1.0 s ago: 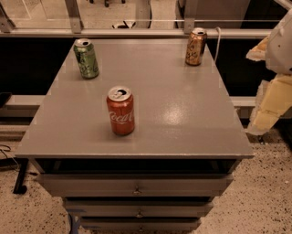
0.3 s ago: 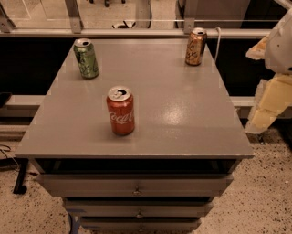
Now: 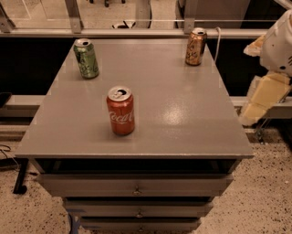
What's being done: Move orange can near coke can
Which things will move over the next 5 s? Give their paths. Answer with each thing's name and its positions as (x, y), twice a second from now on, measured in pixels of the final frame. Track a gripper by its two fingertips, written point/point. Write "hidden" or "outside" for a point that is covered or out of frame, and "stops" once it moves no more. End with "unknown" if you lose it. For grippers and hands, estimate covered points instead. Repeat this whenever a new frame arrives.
orange can: (196, 47) (196, 47) (196, 47) (196, 47) (196, 47) (195, 46) (191, 47) (187, 48) (185, 50) (174, 72) (164, 93)
robot gripper: (242, 121)/(245, 51) (224, 100)/(238, 45) (209, 81)/(231, 36) (199, 66)/(226, 31) (191, 56)/(219, 29) (184, 48)/(199, 33) (181, 44)/(189, 35) (178, 45)/(186, 36) (177, 49)/(184, 37) (166, 72)/(173, 55) (155, 95)/(161, 74)

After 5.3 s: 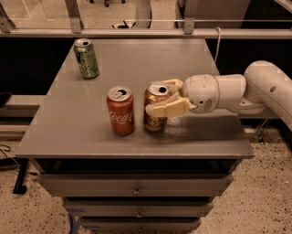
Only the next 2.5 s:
orange can: (156, 107) (153, 108) (150, 109) stops
robot gripper: (147, 110)/(153, 86) (146, 117)/(149, 85) (145, 124)/(145, 85) (154, 127)/(152, 82) (183, 120)/(181, 74) (202, 116)/(200, 69)

